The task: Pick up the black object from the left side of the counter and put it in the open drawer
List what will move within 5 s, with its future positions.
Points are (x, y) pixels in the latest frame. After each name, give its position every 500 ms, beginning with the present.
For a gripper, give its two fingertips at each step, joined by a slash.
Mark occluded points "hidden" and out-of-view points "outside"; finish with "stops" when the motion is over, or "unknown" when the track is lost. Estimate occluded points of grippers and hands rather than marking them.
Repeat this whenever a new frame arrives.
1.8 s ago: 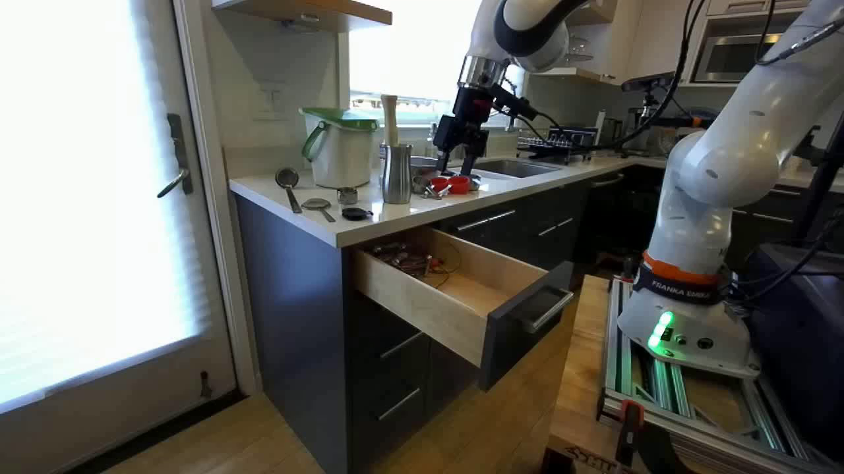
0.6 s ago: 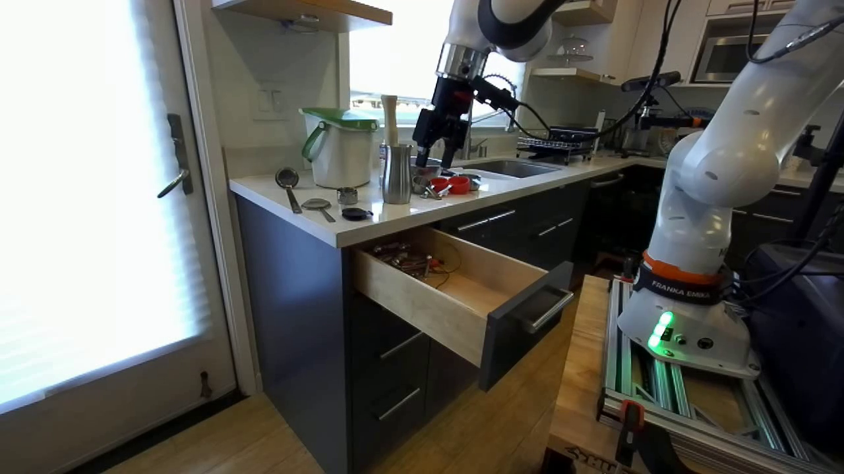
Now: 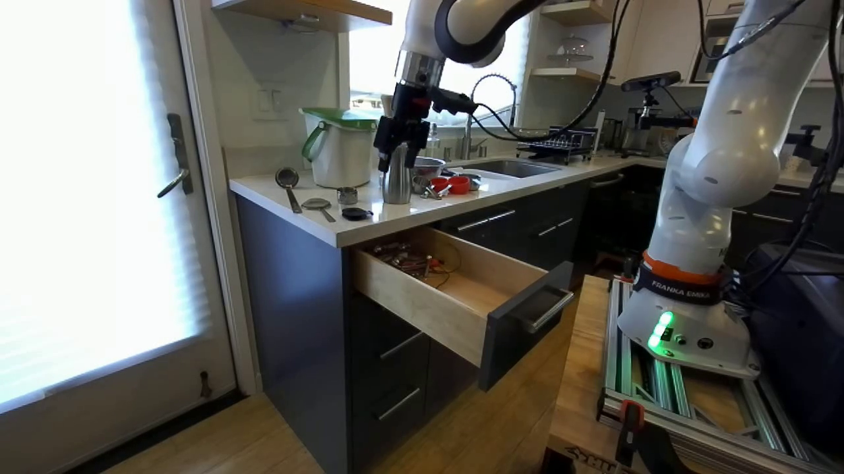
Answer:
black round scoop: (355, 213) (355, 213) (355, 213) (355, 213) (355, 213) (355, 213) (355, 213) (355, 213) (358, 213) (366, 212) (375, 211)
gripper: (407, 168)/(384, 172) (387, 176)/(366, 183) (381, 178)/(360, 185) (380, 179)/(360, 185) (374, 190)/(356, 195) (366, 196)/(349, 203) (365, 200)/(349, 208) (362, 203)/(348, 212) (362, 207)/(349, 216) (360, 211)/(351, 218) (378, 210)/(368, 216)

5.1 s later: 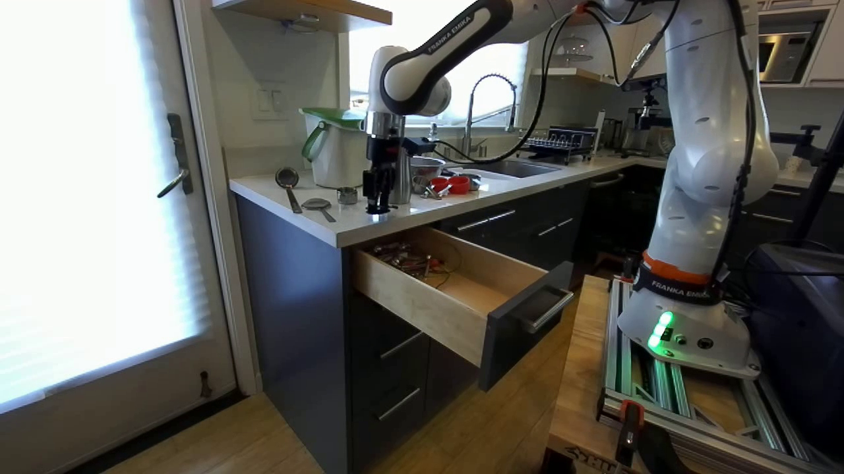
black round scoop: (380, 209) (403, 211) (421, 218) (427, 226) (433, 234) (437, 239) (437, 247) (437, 257) (434, 264) (430, 269) (424, 269)
gripper: (383, 208)/(374, 214) (408, 210)/(398, 214) (427, 219)/(416, 222) (434, 225)/(422, 229) (446, 237)/(430, 242) (447, 238)/(429, 242) (449, 247)/(430, 251) (450, 260)/(430, 264) (447, 266)/(426, 271) (447, 266)/(427, 273) (439, 265)/(419, 271)

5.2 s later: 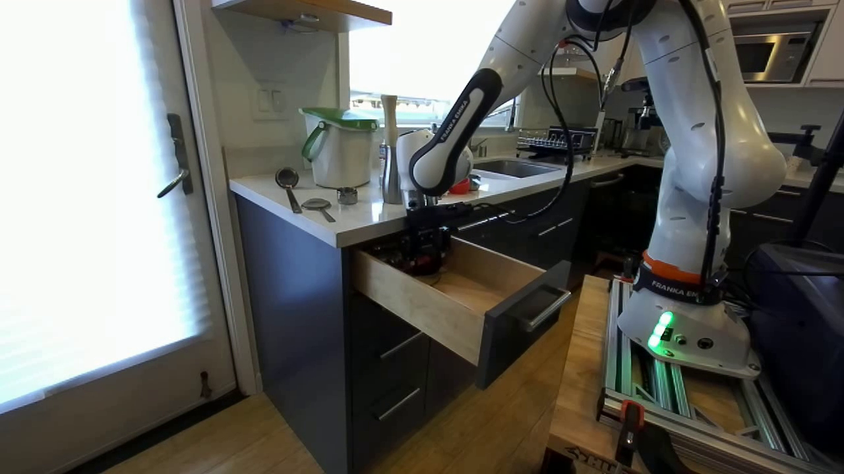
gripper: (439, 265)/(418, 271) (434, 267)/(413, 272) (430, 268)/(409, 270) (430, 266)/(408, 266) (431, 265)/(411, 265) (436, 265)/(409, 264) (432, 264)/(412, 263) (433, 265)/(413, 264) (439, 249)/(412, 247) (451, 234)/(424, 232) (448, 202)/(425, 201)

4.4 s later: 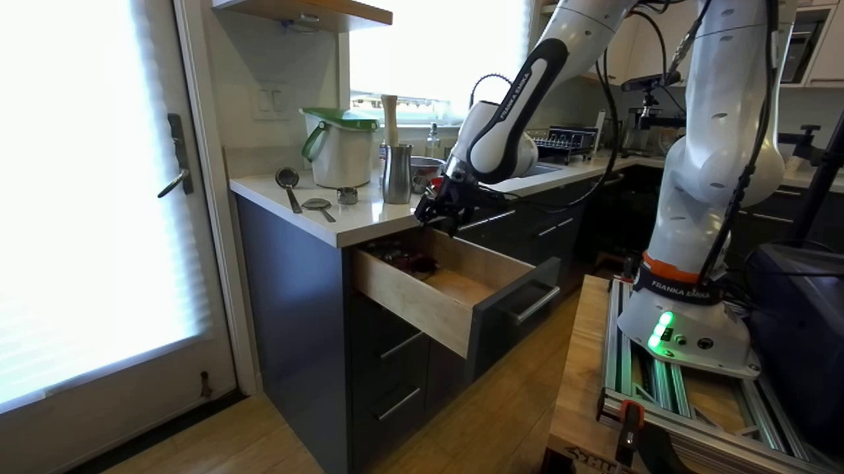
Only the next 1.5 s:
gripper: (448, 236)/(421, 233) (450, 211)/(427, 211) (458, 188)/(437, 188) (482, 194)/(464, 195)

